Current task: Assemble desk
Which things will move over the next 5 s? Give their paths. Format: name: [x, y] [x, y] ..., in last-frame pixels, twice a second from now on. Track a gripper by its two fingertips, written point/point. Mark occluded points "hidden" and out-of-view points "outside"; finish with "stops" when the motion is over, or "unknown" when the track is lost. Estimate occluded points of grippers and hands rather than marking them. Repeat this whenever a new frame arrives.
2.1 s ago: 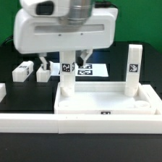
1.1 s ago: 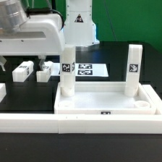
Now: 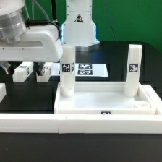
gripper: [13, 74]/[38, 74] [18, 71]/[38, 72] [19, 69]/[38, 70] [22, 68]/[39, 69] [26, 66]/[42, 66] [30, 65]/[46, 67] [30, 66]/[47, 68] [34, 67]/[51, 69] [36, 69]/[53, 72] [37, 71]/[54, 74] [38, 70]/[54, 74]

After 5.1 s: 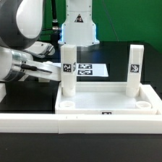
white desk leg with tags: [45, 72] [46, 68] [47, 64] [48, 60] [46, 57] [44, 54] [42, 51] [40, 48] [38, 48] [31, 53] [40, 53]
gripper: [38, 70]/[53, 74] [42, 71]/[49, 73] [38, 66]/[46, 67] [35, 58]/[43, 58] [34, 55]/[42, 55] [32, 49]/[40, 48] [28, 44]/[37, 43] [26, 43]/[35, 41] [29, 30]/[41, 28] [20, 35]/[33, 33] [27, 31]/[41, 30]

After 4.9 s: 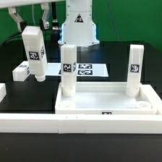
white desk leg with tags: [35, 53] [61, 52] [84, 52] [106, 51] [120, 51] [134, 55] [142, 62] [157, 66] [155, 67] [151, 67] [151, 70]
gripper: [27, 31]/[41, 29] [39, 30]/[53, 28] [86, 27]/[101, 26] [98, 24]/[114, 23] [114, 25]/[130, 23] [130, 28]/[147, 25] [134, 36]/[150, 34] [153, 39]/outside [151, 39]/outside [148, 40]/outside [147, 43]/outside

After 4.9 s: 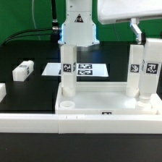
white desk leg with tags: [151, 70] [151, 72] [149, 73] [149, 76] [149, 79] [149, 80] stops
gripper: [147, 42]/outside [148, 45]/outside [145, 47]/[160, 46] [146, 49]/[161, 48] [145, 53]/[160, 52] [144, 55]/[159, 54] [135, 47]/outside [134, 39]/outside [133, 40]/outside [128, 39]/outside [141, 49]/outside

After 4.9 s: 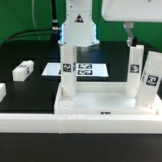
white desk leg with tags: [150, 80] [150, 80] [148, 80] [146, 79] [147, 80] [148, 80] [149, 81] [150, 81] stops
gripper: [138, 46]/outside [140, 52]/outside [137, 61]/outside [142, 62]/[157, 62] [142, 62]/[158, 63] [144, 61]/[159, 64] [150, 61]/[161, 65] [154, 62]/[160, 65] [148, 60]/outside [141, 60]/outside [138, 60]/outside

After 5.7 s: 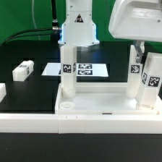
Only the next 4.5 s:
white desk leg with tags: [151, 81] [151, 81] [150, 81] [149, 81] [148, 82] stops
gripper: [144, 63]/outside [151, 63]/outside [148, 63]/outside [147, 63]/[161, 66] [147, 63]/[157, 68] [148, 64]/[149, 66] [148, 64]/[149, 68] [143, 64]/[156, 71] [139, 64]/outside [136, 66]/outside

